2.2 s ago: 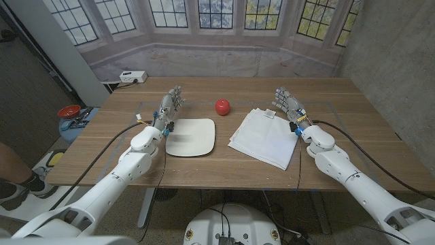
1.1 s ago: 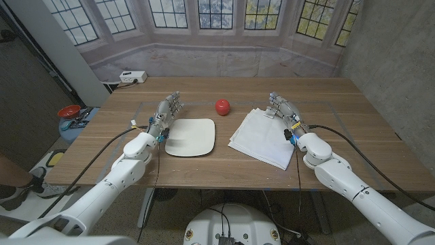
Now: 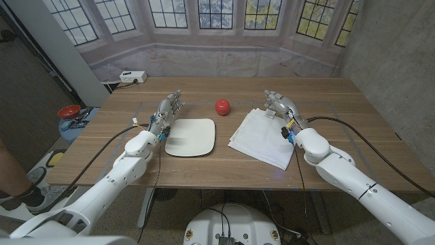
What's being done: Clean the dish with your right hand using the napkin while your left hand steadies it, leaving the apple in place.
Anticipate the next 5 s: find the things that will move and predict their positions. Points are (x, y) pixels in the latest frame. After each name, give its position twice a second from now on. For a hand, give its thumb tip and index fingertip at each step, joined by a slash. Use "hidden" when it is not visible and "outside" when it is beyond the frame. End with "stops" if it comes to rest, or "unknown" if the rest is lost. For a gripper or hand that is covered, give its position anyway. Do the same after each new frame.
left robot hand: (179, 91)/(181, 94) (180, 90)/(181, 93) (181, 89)/(182, 93) (182, 88)/(183, 92) (183, 87)/(184, 92) (183, 88)/(185, 93) (185, 89)/(186, 94) (186, 90)/(187, 95) stops
right robot hand: (266, 92)/(266, 95) (260, 96)/(262, 95) (253, 99)/(258, 95) (250, 103)/(257, 97) (251, 107)/(257, 100) (251, 110)/(258, 103) (252, 115)/(259, 106) (252, 121)/(260, 110) (252, 125)/(261, 113) (253, 128)/(261, 116) (255, 132)/(263, 119)

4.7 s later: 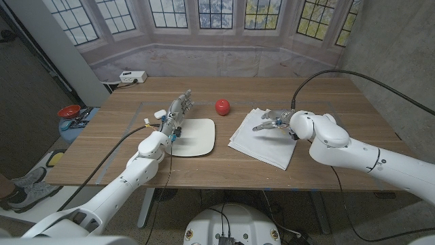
left robot hand: (190, 91)/(190, 96) (190, 91)/(191, 96) (189, 93)/(191, 97) (189, 94)/(190, 98) (189, 94)/(190, 99) (190, 95)/(191, 100) (191, 95)/(191, 101) (190, 97)/(191, 102) (189, 98)/(190, 103) stops
right robot hand: (253, 129)/(262, 117) (256, 134)/(265, 120) (257, 137)/(266, 124) (257, 140)/(265, 126) (257, 141)/(265, 126) (258, 142)/(264, 127) (257, 142)/(263, 128) (255, 141)/(261, 129) (254, 141)/(259, 130) stops

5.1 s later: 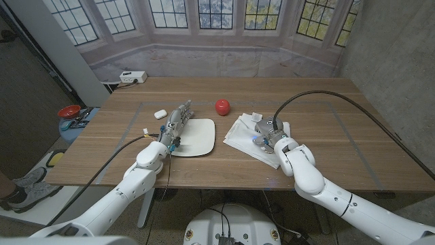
white cloth napkin: (258, 139) (258, 140) (258, 140) (257, 141) (255, 141) (252, 140) (249, 140) (246, 140) (243, 138) (239, 136) (235, 134)
left robot hand: (190, 101)/(190, 105) (192, 100)/(192, 105) (193, 100)/(193, 105) (193, 100)/(193, 106) (193, 101)/(193, 106) (191, 101)/(191, 106) (187, 102)/(188, 107) (183, 102)/(183, 108) (179, 103)/(179, 108) (175, 103)/(176, 109) (171, 104)/(172, 109)
right robot hand: (253, 140)/(256, 131) (254, 139)/(256, 131) (255, 139)/(256, 131) (254, 138)/(254, 130) (252, 137)/(252, 129) (250, 135)/(250, 128) (247, 134)/(248, 127) (244, 133)/(245, 126) (240, 131)/(241, 125) (236, 129)/(238, 123) (232, 127)/(234, 121)

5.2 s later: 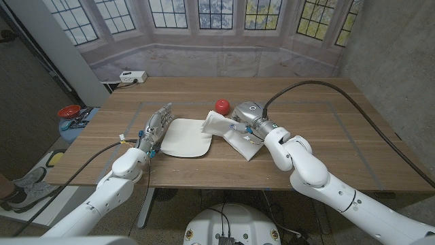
white cloth napkin: (234, 133) (227, 132) (221, 130) (216, 128) (210, 127) (204, 126) (198, 125) (196, 126) (195, 128) (195, 130) (194, 133)
right robot hand: (230, 127)/(232, 120) (225, 125)/(227, 118) (218, 123)/(220, 116) (213, 122)/(215, 115) (207, 121)/(210, 114) (202, 120)/(204, 112) (196, 118)/(198, 111) (194, 120)/(196, 113) (193, 122)/(195, 114) (193, 123)/(195, 116) (192, 126)/(193, 117)

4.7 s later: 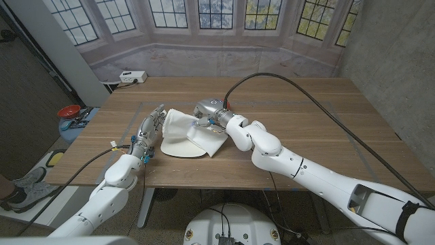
right robot hand: (192, 124)/(194, 116) (191, 127)/(192, 118) (189, 129)/(190, 119) (187, 131)/(188, 120) (186, 133)/(187, 122) (186, 133)/(186, 122) (184, 133)/(184, 121) (182, 134)/(182, 120) (180, 134)/(180, 119) stops

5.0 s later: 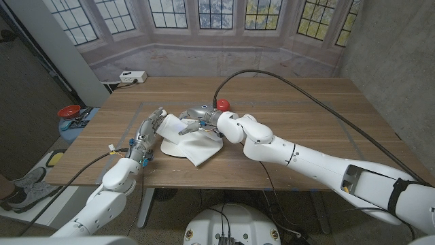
right robot hand: (179, 133)/(179, 118) (181, 133)/(179, 117) (184, 134)/(185, 117) (185, 137)/(188, 119) (187, 141)/(190, 123) (188, 144)/(191, 126) (188, 149)/(191, 130) (187, 151)/(189, 133) (187, 152)/(189, 135) stops

